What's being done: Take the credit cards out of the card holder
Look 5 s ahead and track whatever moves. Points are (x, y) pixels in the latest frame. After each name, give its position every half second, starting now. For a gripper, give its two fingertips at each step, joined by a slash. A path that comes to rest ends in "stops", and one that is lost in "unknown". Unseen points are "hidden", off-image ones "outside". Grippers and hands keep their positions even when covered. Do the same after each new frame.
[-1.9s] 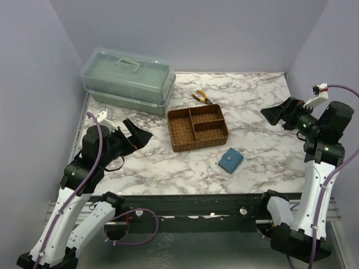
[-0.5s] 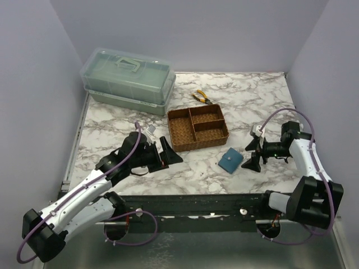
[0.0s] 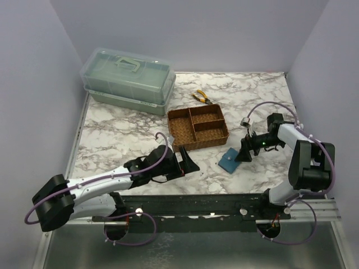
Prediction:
blue card holder: (231, 160) (228, 162) (227, 158) (225, 156) (223, 159) (221, 162) (221, 164) (216, 158) (223, 148) (225, 145) (227, 144)
left gripper: (200, 170)/(197, 166) (209, 169)/(206, 166) (215, 167)/(212, 164) (212, 170)/(210, 167) (215, 172)/(206, 160) (220, 176)/(213, 163) (219, 176)/(216, 172) (215, 170)/(213, 168) (223, 162)/(220, 159) (224, 159)/(220, 155) (210, 148)/(199, 142)
right gripper: (235, 160)/(241, 146) (235, 158)/(238, 152) (235, 153)/(236, 150) (234, 152)/(235, 150) (233, 156)/(234, 154) (232, 159)/(233, 157) (231, 159)/(232, 155) (230, 154)/(231, 138) (229, 148)/(230, 136) (227, 146)/(230, 135) (227, 143)/(229, 139)

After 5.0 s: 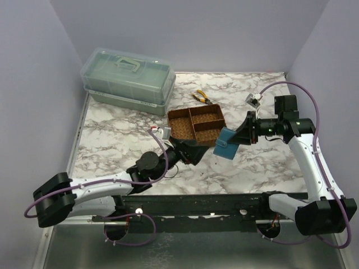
blue card holder: (227, 143) (229, 140) (229, 138) (229, 138) (229, 137) (229, 137) (227, 142) (225, 149) (226, 153) (226, 155) (226, 157)
left gripper: (209, 147)/(197, 141) (225, 138)/(223, 135) (229, 142)/(226, 133) (228, 141)/(226, 136) (227, 139)/(225, 137) (212, 138)/(210, 136) (199, 145)/(197, 143) (207, 152)/(205, 150) (214, 154)/(213, 152) (216, 157)/(215, 154) (218, 159)/(217, 156)
right gripper: (227, 142)/(229, 139) (228, 137)/(229, 134) (228, 135)/(229, 133) (228, 134)/(229, 132) (228, 134)/(229, 132) (228, 134)/(229, 132) (227, 141)/(229, 138) (226, 149)/(228, 146) (227, 153)/(229, 149) (227, 155)/(229, 151) (227, 157)/(229, 152)

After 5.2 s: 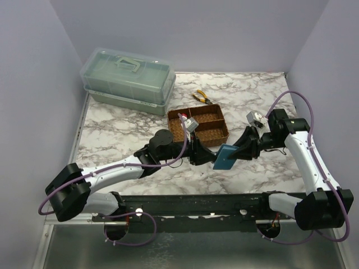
blue card holder: (226, 157) (227, 159) (222, 154) (219, 139) (227, 133) (231, 136) (231, 136) (231, 137) stops
left gripper: (218, 158)/(217, 154) (220, 161)/(218, 156) (217, 157)/(216, 154) (218, 145)/(217, 142) (226, 139)/(224, 137) (224, 144)/(222, 141) stops
right gripper: (227, 157)/(229, 152) (227, 158)/(229, 152) (228, 154)/(229, 145) (229, 142)/(232, 130) (232, 134)/(236, 127) (238, 131)/(241, 128) (238, 132)/(241, 129) (238, 134)/(241, 129) (238, 136)/(242, 130) (238, 138)/(242, 130) (238, 140)/(242, 131)

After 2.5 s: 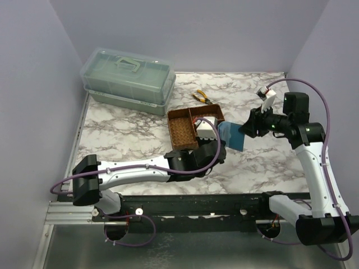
blue card holder: (231, 136) (231, 136) (231, 137) (231, 138) (231, 139) (231, 140) (231, 141) (231, 141) stops
right gripper: (238, 131)/(241, 128) (238, 132)/(241, 129) (238, 134)/(241, 129) (238, 136)/(242, 130) (238, 138)/(242, 130) (238, 140)/(242, 131) (238, 141)/(242, 131) (238, 143)/(243, 132) (238, 145)/(243, 132) (238, 147)/(243, 132) (238, 148)/(244, 133)

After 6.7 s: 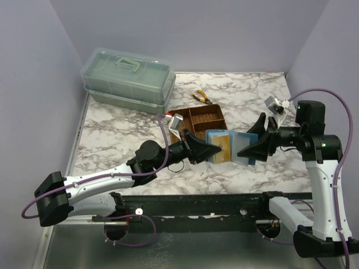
right gripper: (237, 155)/(245, 134) (237, 154)/(244, 135) (236, 154)/(243, 136) (236, 153)/(242, 137) (236, 153)/(242, 137) (235, 153)/(241, 138) (235, 152)/(240, 139) (234, 152)/(239, 139) (234, 151)/(239, 140) stops

